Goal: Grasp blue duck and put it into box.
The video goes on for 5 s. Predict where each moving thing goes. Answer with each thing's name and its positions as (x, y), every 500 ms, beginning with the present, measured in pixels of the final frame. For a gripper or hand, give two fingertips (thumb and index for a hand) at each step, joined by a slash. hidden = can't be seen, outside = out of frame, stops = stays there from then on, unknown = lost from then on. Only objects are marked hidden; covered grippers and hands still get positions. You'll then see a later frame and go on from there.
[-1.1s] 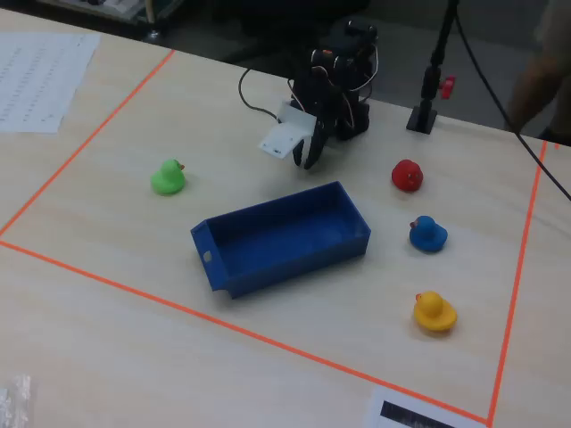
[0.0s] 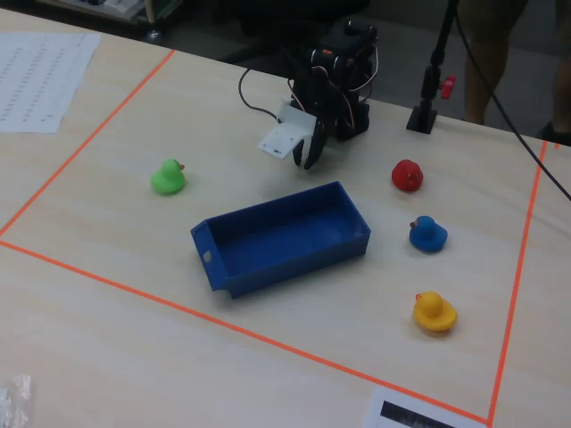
blue rubber duck: (428, 235) (428, 235) (428, 235) (428, 235) (428, 235) (428, 235) (428, 235) (425, 232) (421, 230) (381, 210) (317, 196)
gripper: (300, 168)/(303, 169) (299, 167)/(302, 169) (276, 156)/(277, 157) (265, 83)/(284, 91) (355, 95)/(412, 90) (439, 176)/(500, 176) (417, 207)/(473, 212) (409, 222)/(463, 227) (407, 232)/(435, 236) (396, 209)/(404, 210) (307, 206)/(313, 208)

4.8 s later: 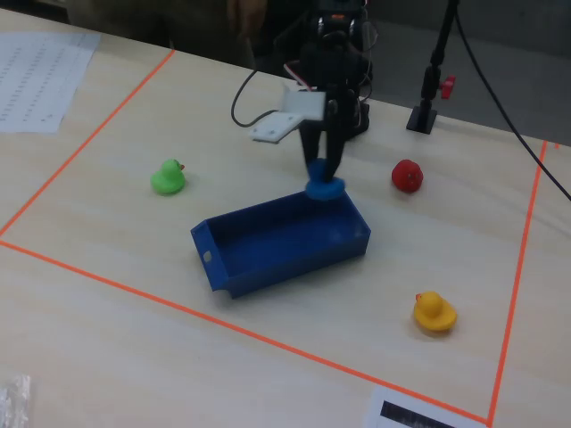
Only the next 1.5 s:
blue rubber duck: (325, 181) (305, 219) (311, 227) (311, 227)
human hand on the left: outside outside (120, 10)/(111, 12) (116, 22)/(103, 22)
human hand on the right: (233, 29)/(244, 38) outside (306, 14)/(311, 26) (304, 16)/(310, 26)
gripper: (315, 182)/(322, 184) (295, 182)/(327, 194) outside (310, 173)/(310, 173)

